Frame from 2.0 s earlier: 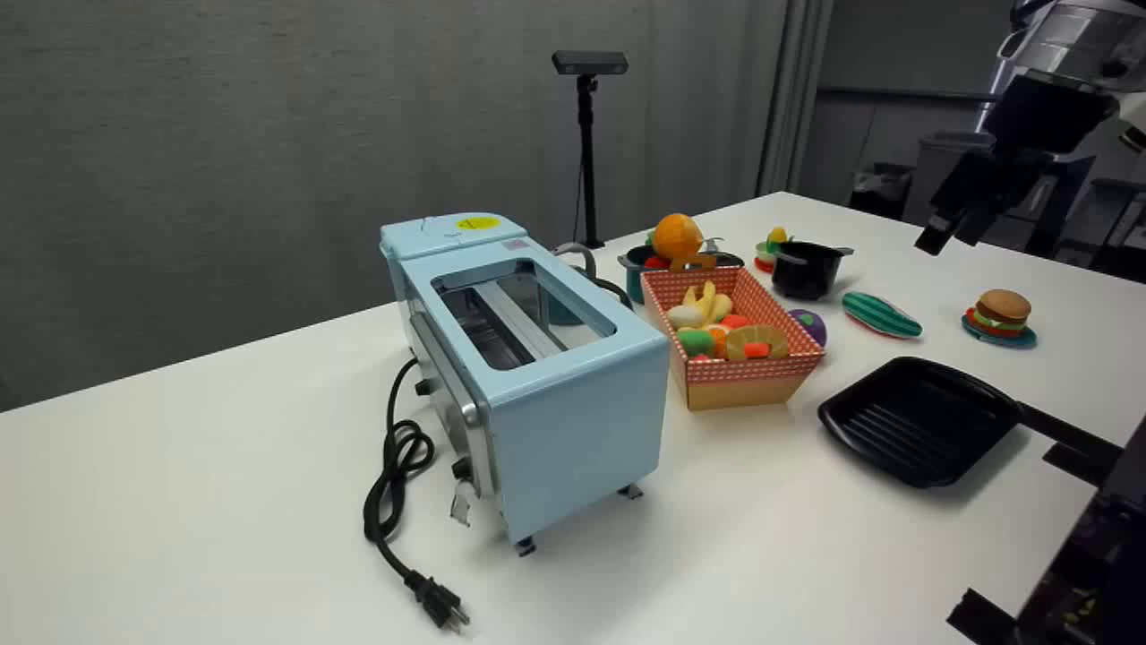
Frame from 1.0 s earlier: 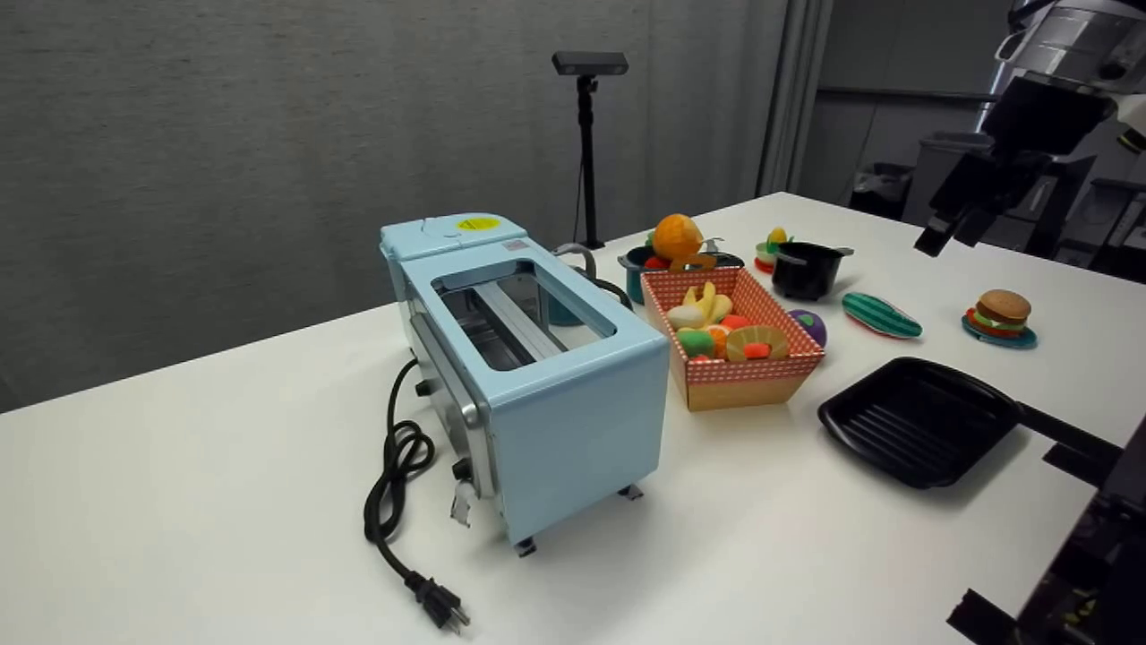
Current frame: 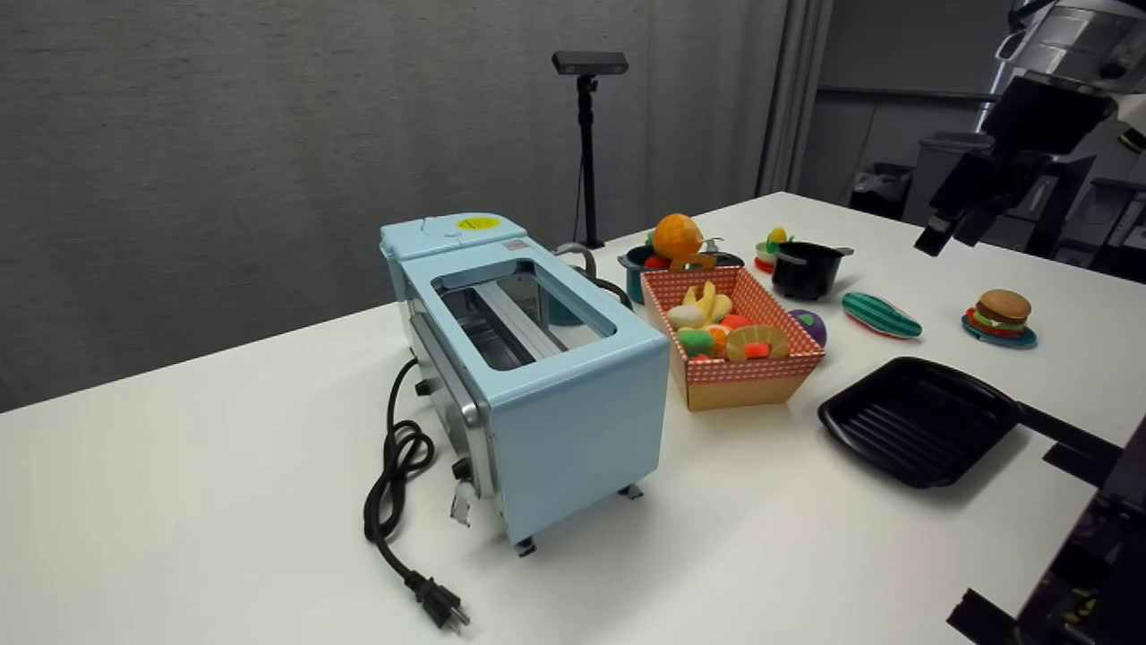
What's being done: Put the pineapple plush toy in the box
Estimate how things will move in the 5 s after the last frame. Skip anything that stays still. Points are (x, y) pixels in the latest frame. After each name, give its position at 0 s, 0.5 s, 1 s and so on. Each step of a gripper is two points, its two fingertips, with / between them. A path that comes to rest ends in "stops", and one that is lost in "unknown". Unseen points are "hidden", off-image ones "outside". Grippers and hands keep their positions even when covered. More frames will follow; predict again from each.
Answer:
gripper: (963, 240)/(927, 249) (963, 240)/(927, 249) (963, 240)/(927, 249) (962, 241)/(925, 251) (948, 218)/(908, 225) (931, 184)/(884, 184) (889, 175)/(837, 170) (839, 181)/(788, 172) (800, 164)/(751, 155) (765, 157)/(717, 152) (736, 173)/(689, 171)

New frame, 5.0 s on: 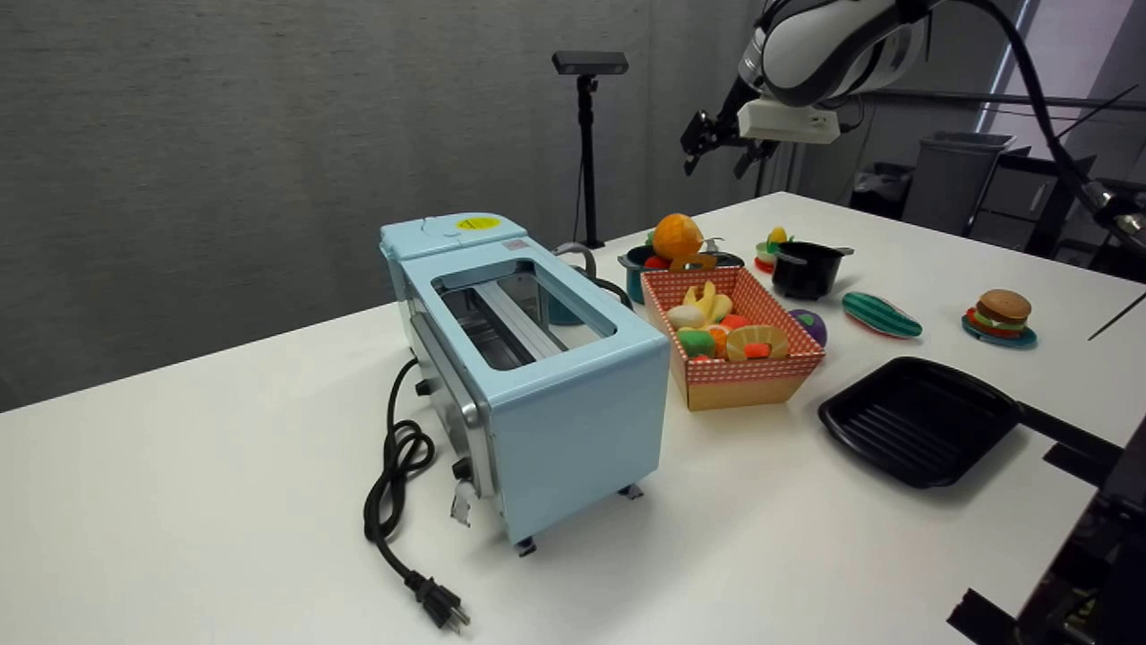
pineapple plush toy: (675, 238) (675, 238) (675, 238) (677, 237) (679, 236) (681, 235) (681, 236) (682, 236) (697, 243) (725, 254) (742, 246)
gripper: (736, 173)/(689, 171) (722, 188)/(677, 187) (719, 203)/(675, 204) (717, 217)/(674, 223) (704, 218)/(676, 222) (691, 210)/(688, 211) (687, 206)/(685, 206) (687, 213)/(685, 214) (698, 220)/(696, 220) (733, 231)/(731, 232) (756, 232)/(754, 233)

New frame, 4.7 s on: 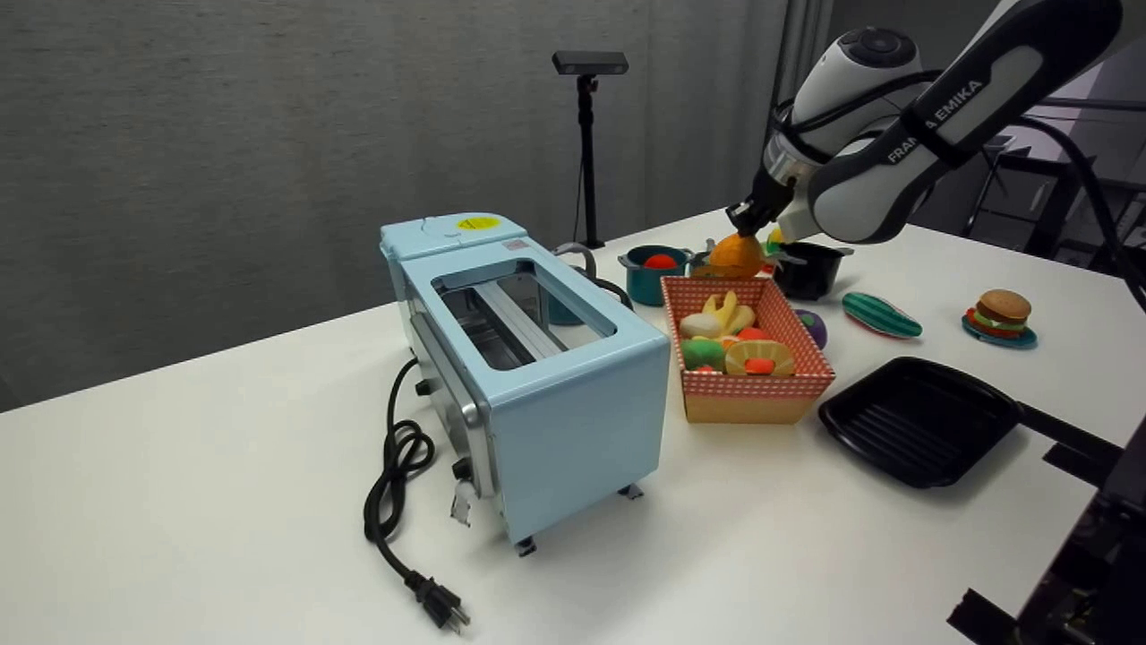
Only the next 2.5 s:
pineapple plush toy: (734, 258) (747, 240) (760, 225) (772, 259) (774, 288) (769, 300)
gripper: (744, 235)/(743, 235) (757, 218)/(756, 219) (766, 196)/(764, 196) (776, 226)/(775, 227) (781, 266)/(768, 274) (815, 254)/(775, 279)

